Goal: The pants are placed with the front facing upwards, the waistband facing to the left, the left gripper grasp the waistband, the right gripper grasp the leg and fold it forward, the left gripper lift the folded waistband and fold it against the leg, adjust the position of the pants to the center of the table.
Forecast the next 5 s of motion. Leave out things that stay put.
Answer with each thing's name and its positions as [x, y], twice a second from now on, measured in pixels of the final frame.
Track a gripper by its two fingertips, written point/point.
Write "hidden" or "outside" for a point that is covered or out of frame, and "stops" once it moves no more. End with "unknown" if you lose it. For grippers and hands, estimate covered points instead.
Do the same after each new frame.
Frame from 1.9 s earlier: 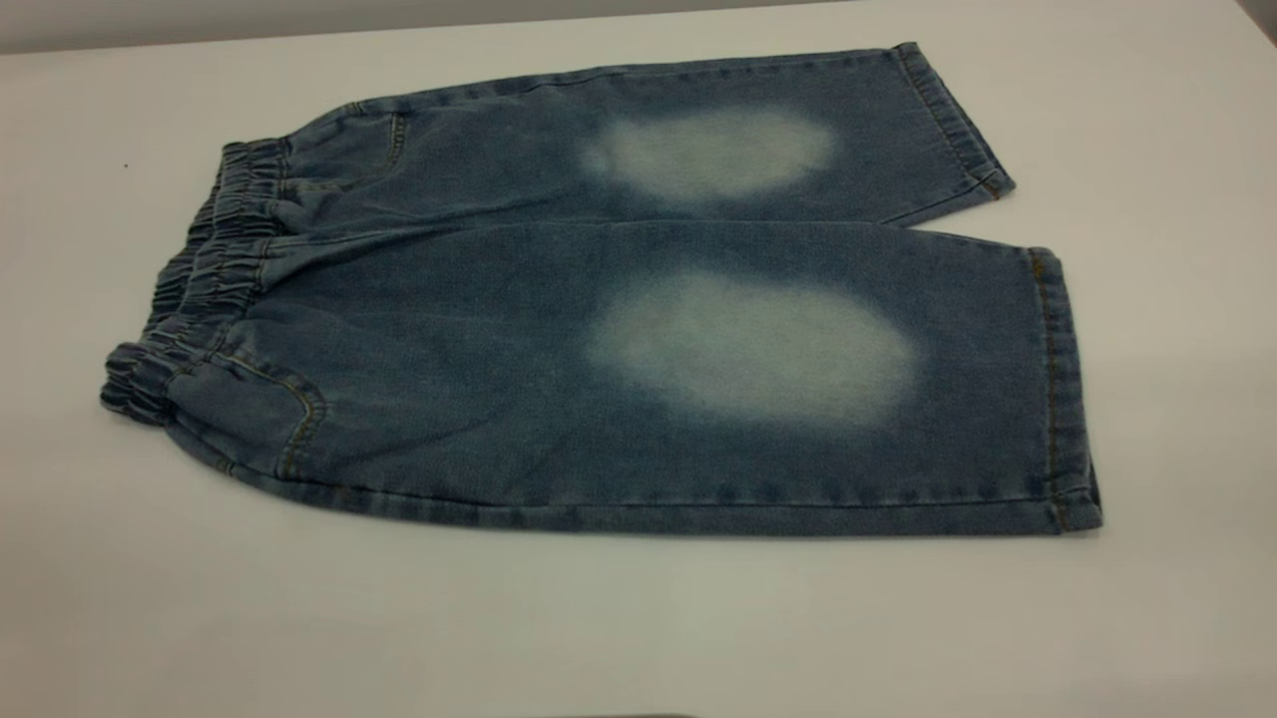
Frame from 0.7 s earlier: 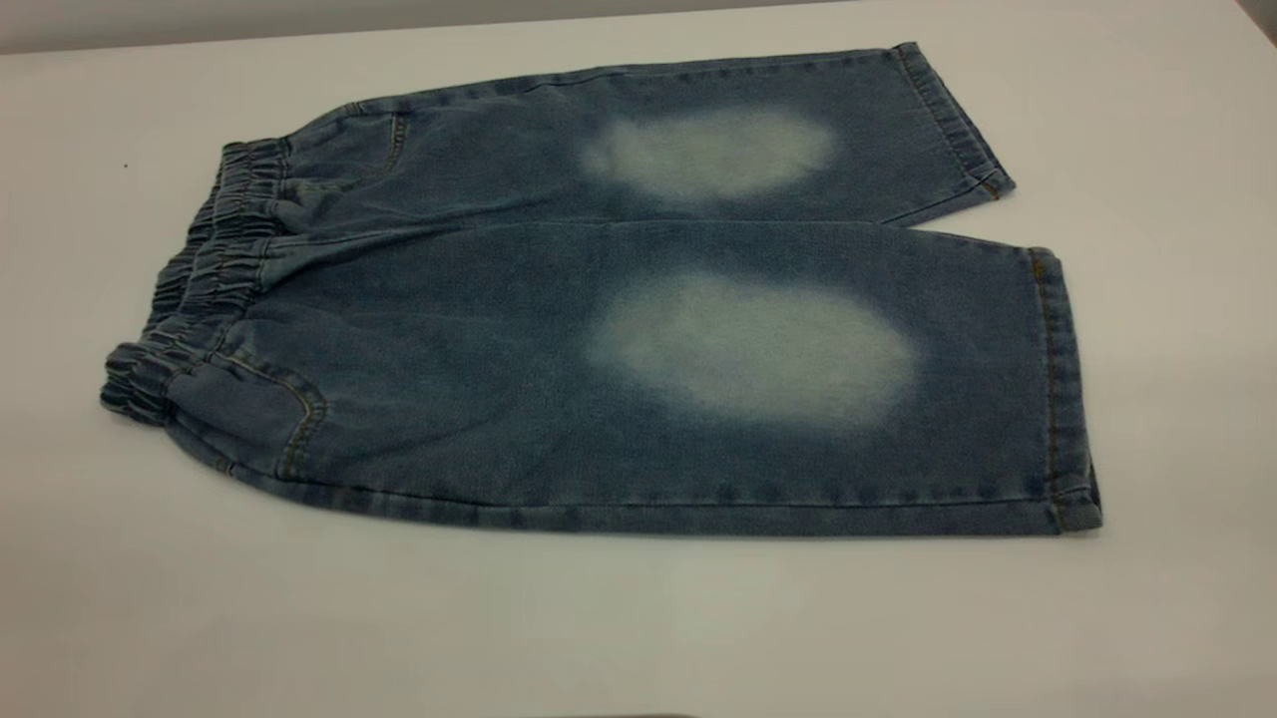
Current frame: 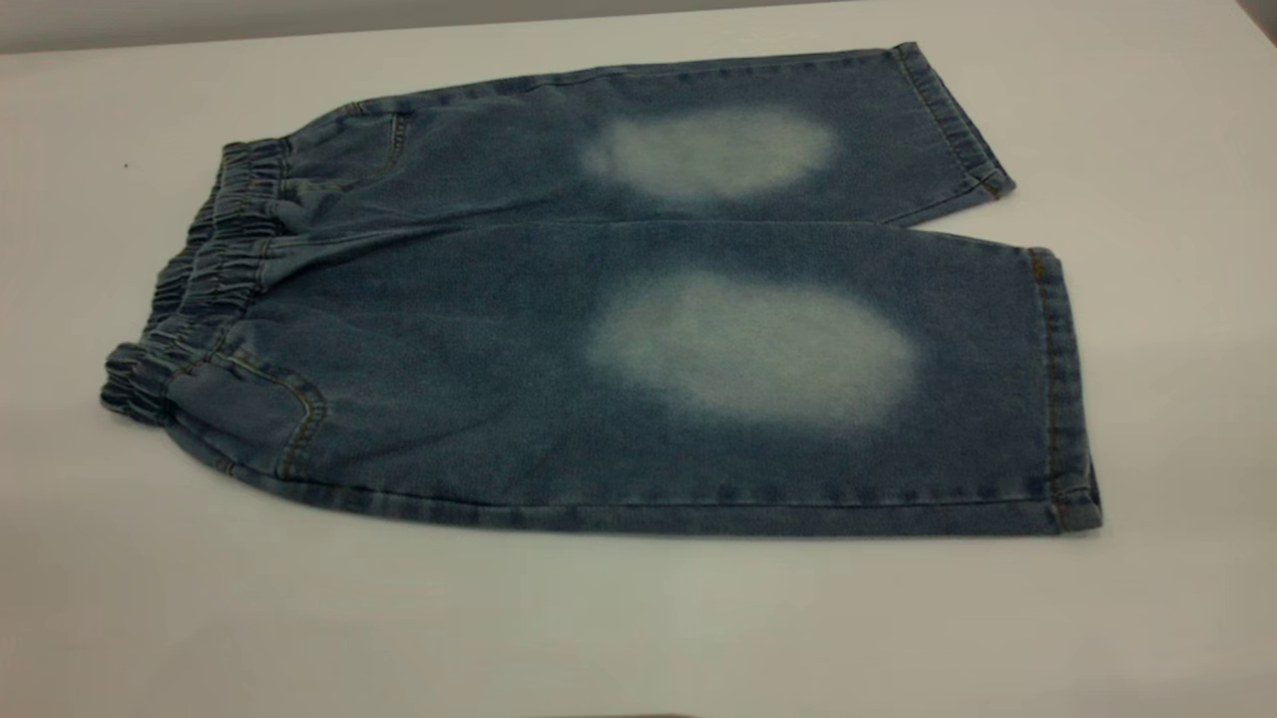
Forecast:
blue denim pants: [619, 299] [619, 299] [619, 299] [619, 299] [619, 299] [619, 299] [619, 299] [619, 299] [627, 298] [636, 297] [645, 295]
left gripper: outside outside outside outside outside [171, 315]/[51, 350] [176, 356]/[63, 388] [181, 398]/[74, 426] [195, 372]/[115, 394] [210, 338]/[160, 352] [225, 303]/[204, 310]

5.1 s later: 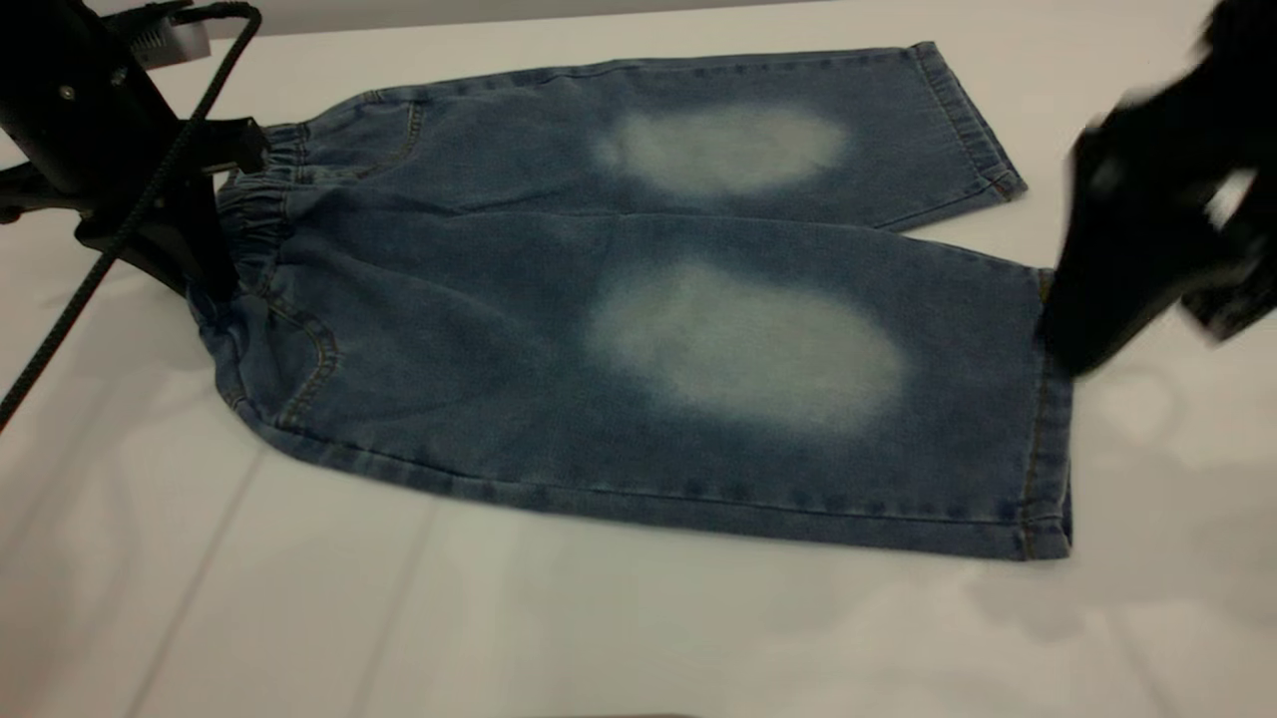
blue denim pants: [646, 295] [646, 295] [646, 295] [646, 295] [642, 294] [626, 268] [614, 191] [626, 142] [622, 116] [607, 107] [605, 103]
left gripper: [227, 297]/[211, 303] [231, 294]/[215, 300] [233, 293]/[217, 299] [233, 293]/[217, 299] [234, 291]/[218, 298] [247, 261]/[231, 269] [285, 185]/[269, 193] outside outside outside [290, 14]/[274, 21]
right gripper: [1063, 371]/[1213, 335] [1023, 508]/[1160, 464] [980, 558]/[1109, 510] [976, 568]/[1085, 525] [1005, 537]/[1025, 529] [984, 402]/[1004, 394] [986, 156]/[1004, 150] outside outside outside outside

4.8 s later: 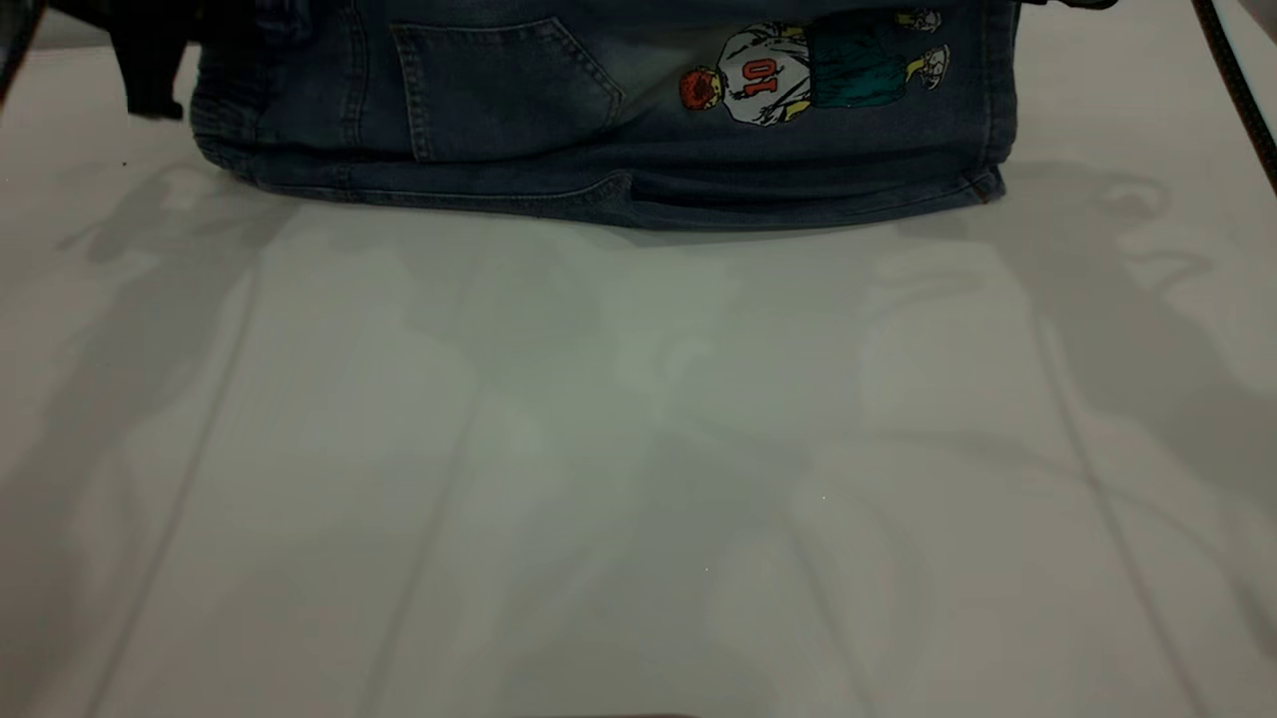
left gripper: [283, 20]/[267, 28] [299, 6]/[283, 12] [303, 8]/[263, 22] outside outside outside outside [217, 40]/[146, 62] [236, 63]/[166, 86] [264, 82]/[200, 105] [287, 90]/[239, 109]

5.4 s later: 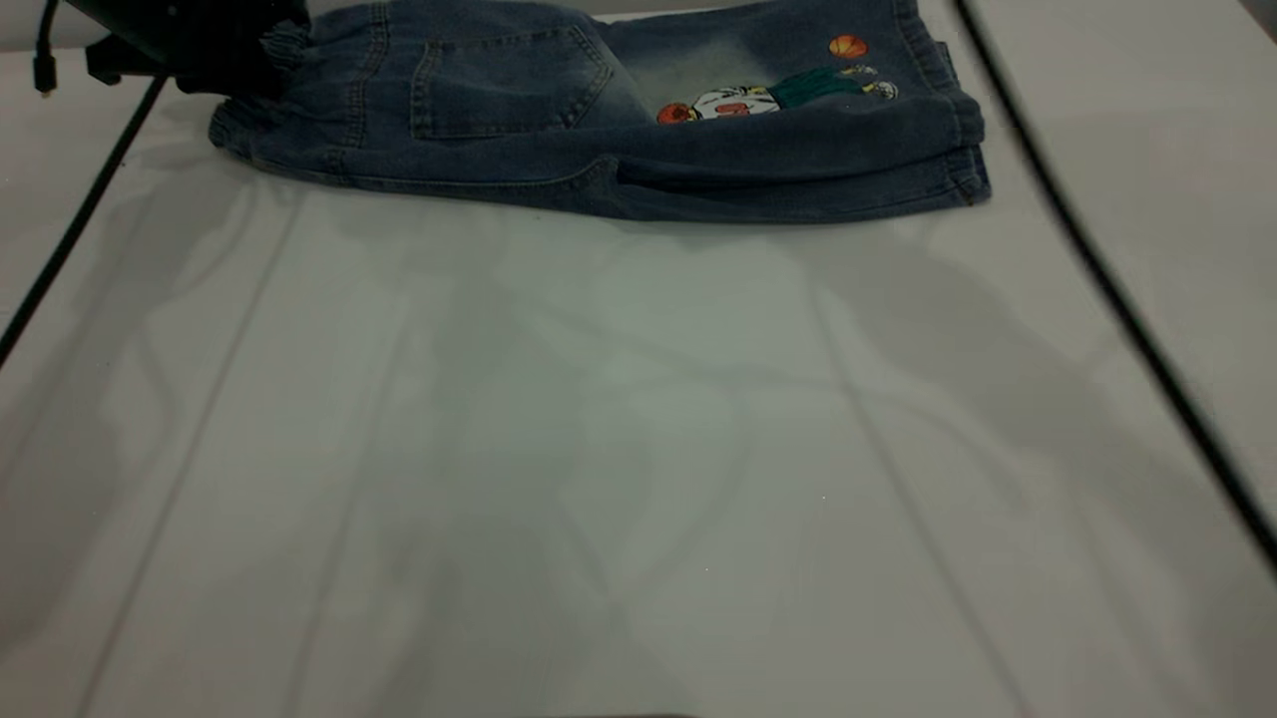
blue denim pants: [599, 110] [608, 102] [612, 121] [619, 144] [642, 151] [661, 156] [668, 159] stops
left gripper: [291, 86]/[275, 96] outside outside outside outside outside outside outside outside [633, 78]/[612, 83] [650, 170]/[627, 178]
right gripper: outside [688, 140]/[712, 136] [597, 219]/[623, 214] [481, 293]/[509, 287] outside outside outside outside outside outside outside

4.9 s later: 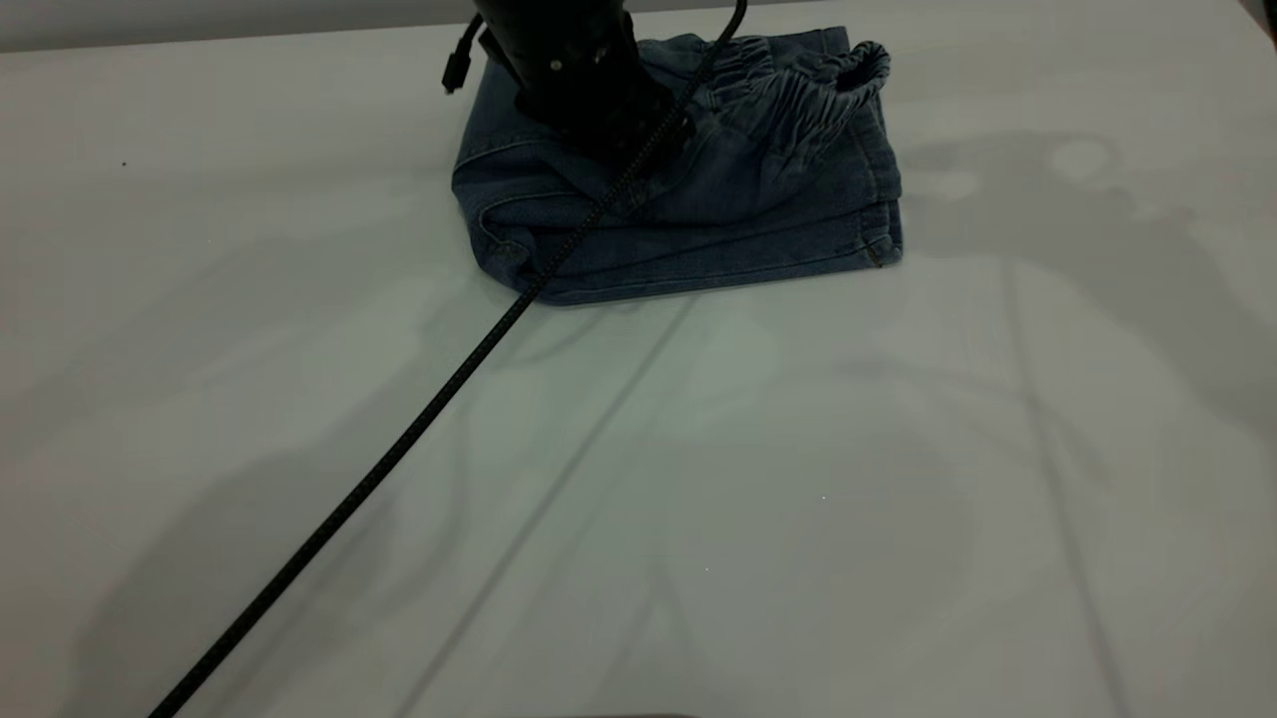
blue denim pants: [672, 164] [638, 196] stops
left gripper: [658, 164]/[635, 172] [610, 202]/[588, 208] [601, 203]/[579, 209] outside outside outside outside outside outside outside outside

